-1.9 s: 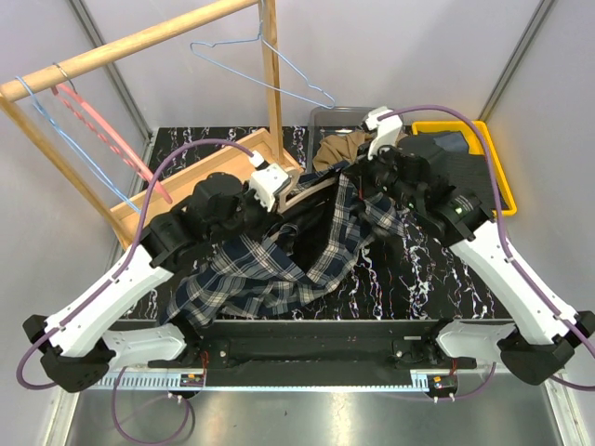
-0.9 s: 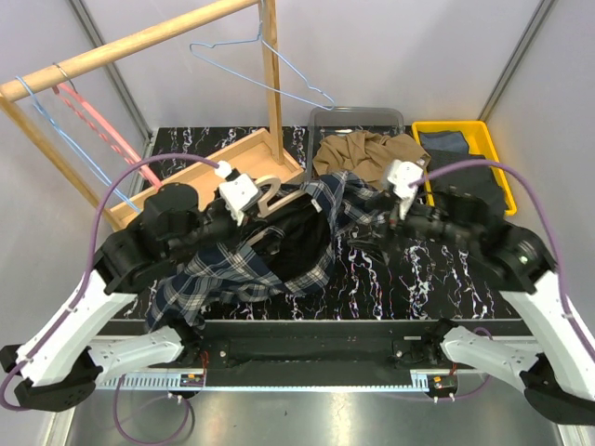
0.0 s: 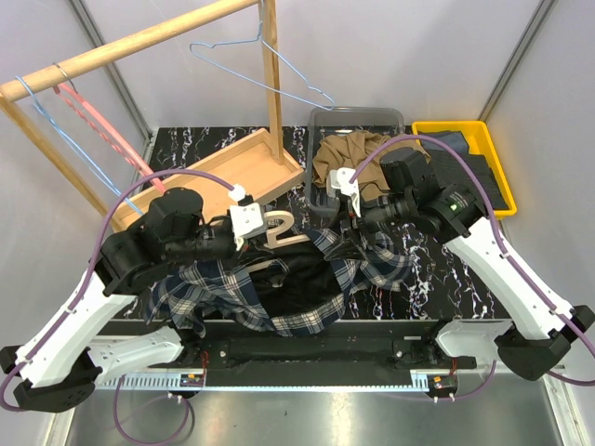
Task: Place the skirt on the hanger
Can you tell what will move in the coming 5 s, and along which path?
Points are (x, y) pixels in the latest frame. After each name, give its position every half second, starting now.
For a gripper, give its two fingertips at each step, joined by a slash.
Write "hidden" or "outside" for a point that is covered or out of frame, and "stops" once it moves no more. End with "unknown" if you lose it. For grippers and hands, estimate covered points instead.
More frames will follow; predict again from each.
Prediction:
navy plaid skirt: (275, 282) (282, 286) (294, 261) (285, 212) (251, 161) (224, 125) (206, 124) (191, 139) (170, 156) (176, 168) (170, 173)
wooden hanger: (275, 245) (272, 247) (271, 224) (257, 164) (232, 102) (211, 62) (192, 58) (170, 73) (133, 93) (126, 93) (125, 90)
pink plastic hanger: (110, 136) (110, 136) (110, 136) (110, 136) (110, 136) (110, 136) (110, 136) (109, 137) (103, 143) (101, 142) (90, 145)
robot's left gripper: (273, 250)/(273, 251) (266, 246)/(268, 255) (222, 186)/(255, 213) (148, 180)/(192, 186) (127, 189)/(170, 188) (130, 198)/(173, 195) (133, 199)/(176, 196) (129, 201)/(171, 198) (125, 204)/(166, 201) (125, 205)/(167, 203) (151, 190)/(190, 205)
robot's right gripper: (326, 256)/(325, 235) (320, 247)/(320, 246) (331, 234)/(331, 233) (305, 180)/(306, 179) (271, 118)/(272, 117) (246, 82)/(247, 81) (234, 95)/(235, 94) (207, 109)/(209, 109) (172, 135)/(173, 134) (161, 148)/(190, 119) (274, 104)/(316, 84)

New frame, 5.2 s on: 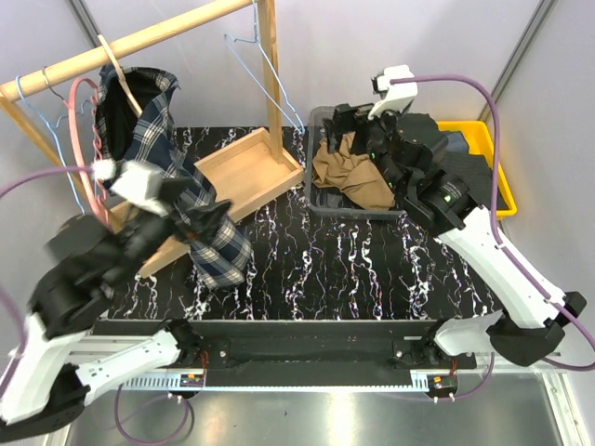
navy plaid skirt: (167, 175) (165, 169) (159, 166) stops
tan skirt with white lining: (368, 167) (368, 167) (368, 168) (367, 169) (367, 172) (366, 170) (358, 171) (345, 200) (332, 227) stops
robot's left gripper: (196, 179)/(233, 199) (277, 198)/(306, 215) (287, 214)/(315, 226) (284, 217)/(312, 228) (274, 216)/(304, 225) (263, 211)/(294, 220) (258, 206)/(289, 217) (267, 208)/(296, 223) (275, 238)/(302, 249) (298, 247)/(323, 261) (308, 254)/(314, 257)
robot's right gripper: (325, 118)/(365, 109) (347, 158)/(377, 157) (341, 174)/(367, 170) (362, 180)/(362, 180) (377, 138)/(377, 138) (383, 119)/(383, 119) (383, 79)/(383, 79) (341, 144)/(341, 144) (328, 185)/(328, 185) (321, 191)/(321, 191) (320, 189)/(322, 189)

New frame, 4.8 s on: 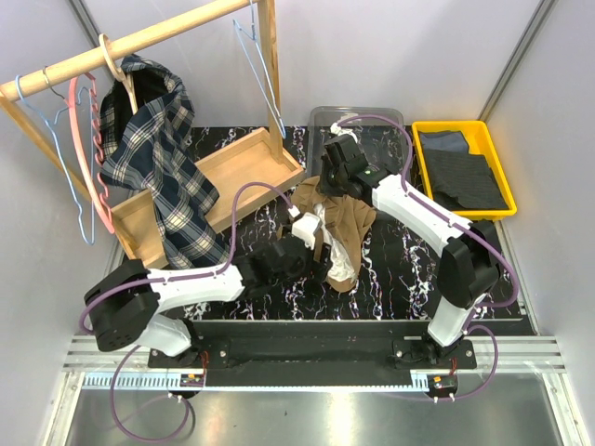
tan skirt with white lining: (332, 229) (332, 227) (332, 226) (332, 226) (328, 222) (305, 202) (286, 218) (279, 259) (283, 249) (297, 275) (298, 276)
robot's left gripper: (306, 250)/(330, 262) (306, 253)/(306, 253) (301, 250)/(301, 250) (295, 246)/(295, 246) (295, 243)/(295, 243) (270, 223)/(270, 223) (215, 185)/(215, 185) (241, 217)/(241, 217) (221, 195)/(221, 195) (257, 262)/(257, 262) (263, 264)/(263, 264)
robot's right gripper: (321, 189)/(321, 189) (315, 196)/(335, 197) (327, 214)/(356, 209) (317, 247)/(340, 235) (332, 243)/(335, 242) (334, 202)/(334, 202) (332, 185)/(332, 185) (332, 219)/(332, 219) (349, 191)/(349, 191) (343, 252)/(349, 252) (335, 232)/(363, 231)

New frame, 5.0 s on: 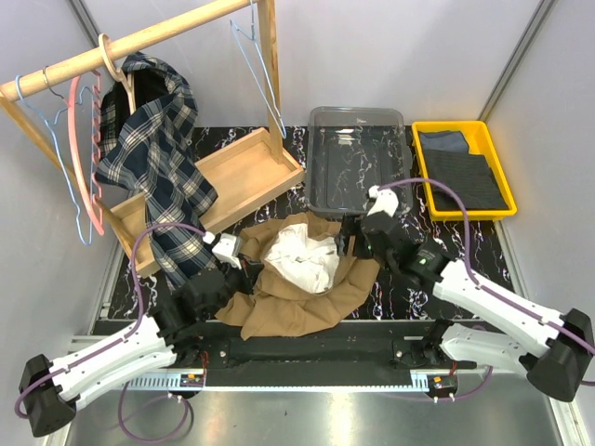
blue wire hanger: (259, 70) (259, 70) (259, 70) (261, 64) (263, 61) (282, 71) (330, 178) (343, 240) (352, 251) (357, 250) (358, 250)
robot's left gripper: (263, 264)/(263, 264) (264, 265)/(264, 265) (266, 266)/(266, 266) (266, 267)/(266, 267) (265, 267)/(265, 267) (256, 268)/(256, 268) (253, 271)/(253, 271) (247, 260)/(263, 261) (273, 253)/(288, 256) (281, 267)/(296, 270) (278, 261)/(292, 264)
robot's right gripper: (336, 238)/(363, 237) (292, 130)/(326, 116) (263, 97)/(289, 82) (265, 85)/(267, 84) (272, 79)/(272, 79) (296, 94)/(296, 94) (347, 205)/(347, 205) (358, 264)/(358, 264) (367, 269)/(367, 269) (372, 270)/(372, 270) (372, 271)/(372, 271)

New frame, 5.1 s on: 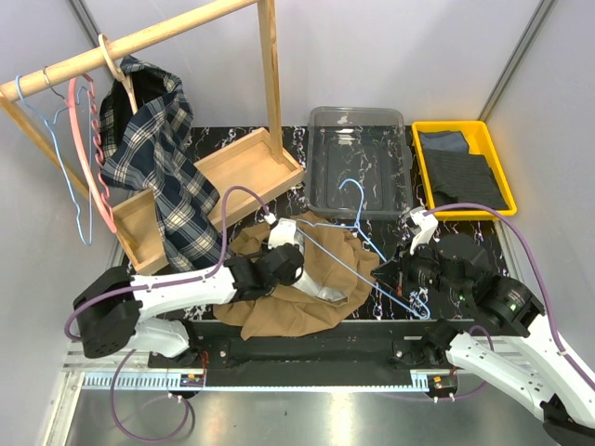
blue wire hanger: (358, 250) (358, 250) (354, 257) (343, 265) (329, 266) (318, 266) (308, 268) (300, 271) (297, 268) (300, 265) (309, 255)
robot's left gripper: (279, 263)/(292, 266) (285, 262)/(285, 262) (269, 253)/(269, 253) (254, 252)/(254, 252) (255, 253)/(255, 253) (256, 254)/(256, 254) (255, 253)/(255, 253) (254, 253)/(254, 253) (250, 255)/(262, 256) (233, 246)/(260, 245) (227, 253)/(247, 248)
robot's right gripper: (372, 271)/(372, 271) (371, 271)/(371, 271) (371, 276)/(371, 276) (363, 284)/(363, 284) (351, 282)/(351, 282) (340, 280)/(340, 280) (333, 283)/(333, 283) (321, 288)/(321, 288) (317, 283)/(317, 283) (317, 281)/(317, 281) (323, 274)/(323, 274)

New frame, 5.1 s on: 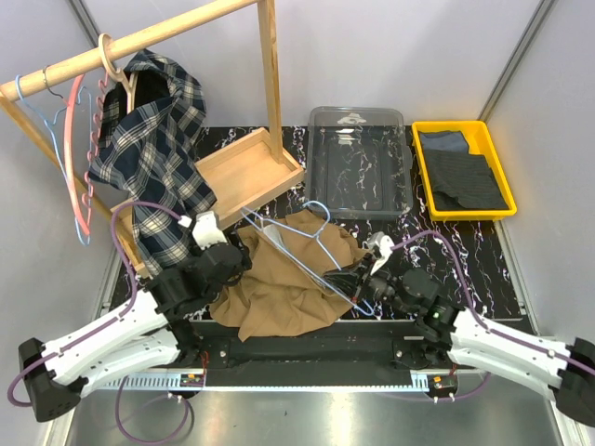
blue wire hanger: (311, 254) (308, 262) (299, 274) (291, 285) (284, 283) (269, 264) (264, 255) (264, 255) (265, 255) (270, 260) (276, 268)
robot's left gripper: (226, 253)/(246, 248) (250, 248)/(275, 260) (274, 249)/(292, 277) (297, 267)/(300, 274) (298, 263)/(298, 263) (271, 233)/(271, 233) (268, 219)/(268, 219) (266, 217)/(266, 217) (266, 219)/(266, 219) (285, 235)/(285, 235) (288, 240)/(288, 240)
robot's right gripper: (324, 274)/(324, 274) (324, 281)/(324, 281) (314, 298)/(314, 298) (314, 304)/(314, 304) (314, 292)/(327, 273) (326, 276)/(344, 264) (315, 316)/(333, 300) (319, 317)/(337, 305) (343, 294)/(343, 294) (361, 252)/(361, 252) (352, 252)/(355, 252)

